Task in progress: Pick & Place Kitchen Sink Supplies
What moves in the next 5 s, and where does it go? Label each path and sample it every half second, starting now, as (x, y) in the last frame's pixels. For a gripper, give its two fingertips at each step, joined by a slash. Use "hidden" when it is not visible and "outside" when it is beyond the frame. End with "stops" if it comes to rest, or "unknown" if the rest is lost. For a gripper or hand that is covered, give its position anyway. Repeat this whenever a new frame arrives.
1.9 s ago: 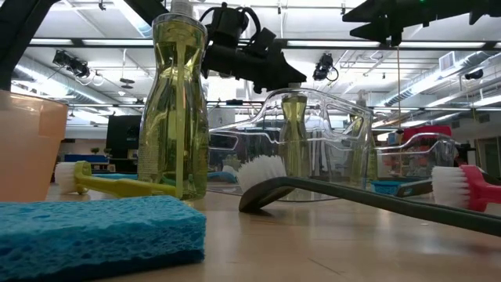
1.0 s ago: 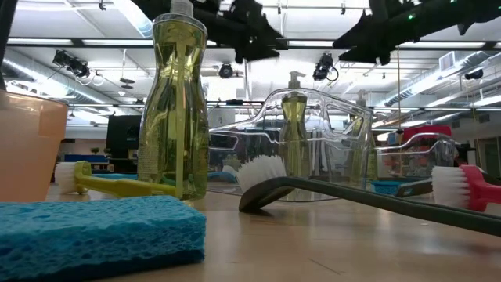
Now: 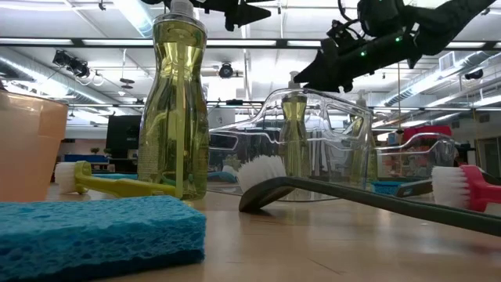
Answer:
yellow soap pump bottle: (295, 141) (295, 141) (295, 141) (299, 131) (303, 122) (313, 114) (331, 110) (350, 105) (356, 112) (354, 126) (353, 137)
robot's right gripper: (292, 80)/(301, 89) (282, 83)/(292, 91) (281, 86)/(291, 94) (283, 88)/(288, 91) (287, 76)/(290, 79) (314, 43)/(318, 47) (336, 37)/(341, 40) (341, 52)/(347, 53) (347, 72)/(353, 74) (349, 83)/(355, 85) (339, 94)/(345, 95)

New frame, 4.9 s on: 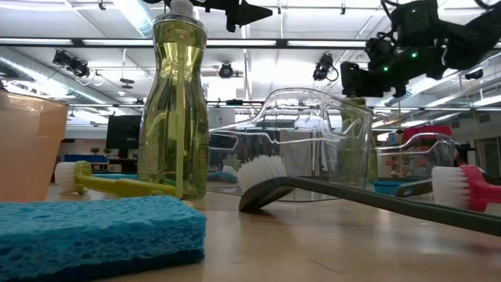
yellow soap pump bottle: (353, 137) (351, 139) (350, 141) (350, 141) (351, 140) (360, 140) (377, 141) (371, 142) (355, 145) (350, 150) (351, 150)
robot's left gripper: (274, 13)/outside (274, 13)/outside (274, 13)/outside (263, 3)/outside (248, 11)/outside (244, 8)/outside stops
robot's right gripper: (341, 92)/(347, 94) (336, 96)/(342, 97) (333, 96)/(345, 99) (327, 94)/(346, 96) (335, 91)/(355, 90) (344, 88)/(364, 86) (343, 85)/(363, 86) (343, 80)/(363, 82) (343, 81)/(363, 82) (336, 81)/(354, 84) (331, 84)/(346, 90)

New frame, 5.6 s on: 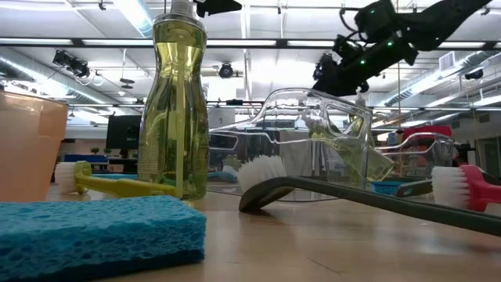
robot's right gripper: (307, 95)/(322, 99) (302, 111)/(317, 112) (301, 120)/(315, 120) (304, 120)/(313, 121) (305, 121)/(310, 121) (307, 122)/(307, 122) (307, 118)/(307, 118) (303, 116)/(308, 117) (299, 120)/(310, 122) (301, 125)/(309, 127) (302, 124)/(306, 125)

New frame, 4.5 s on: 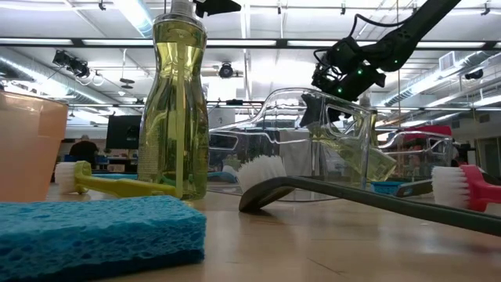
yellow soap pump bottle: (353, 150) (354, 150) (350, 146) (338, 144) (335, 143) (337, 142) (341, 141) (348, 139) stops
robot's right gripper: (301, 125)/(309, 127) (302, 124)/(306, 125) (306, 114)/(309, 114) (311, 94)/(314, 95) (309, 92)/(311, 93) (311, 92)/(313, 92) (316, 87)/(323, 89) (320, 74)/(330, 79) (345, 54)/(352, 60) (368, 79)/(370, 82) (373, 116)/(373, 116)

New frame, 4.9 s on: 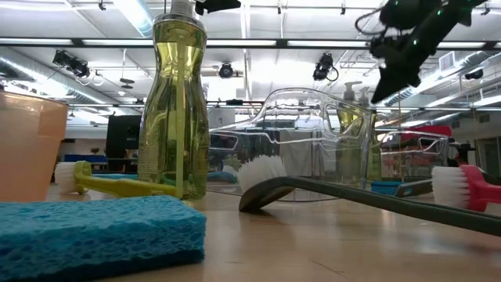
robot's right gripper: (373, 108)/(373, 108) (361, 133)/(361, 133) (350, 139)/(350, 139) (352, 117)/(352, 117) (352, 78)/(352, 78) (366, 20)/(366, 20) outside outside outside outside outside

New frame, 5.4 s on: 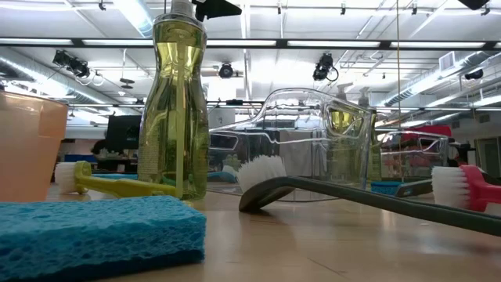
yellow soap pump bottle: hidden hidden hidden hidden hidden (463, 63) (425, 55) (393, 52) (389, 62) (396, 83) (404, 104)
robot's right gripper: outside outside outside outside outside outside outside outside outside (387, 16)/(387, 17) (393, 52)/(395, 51)

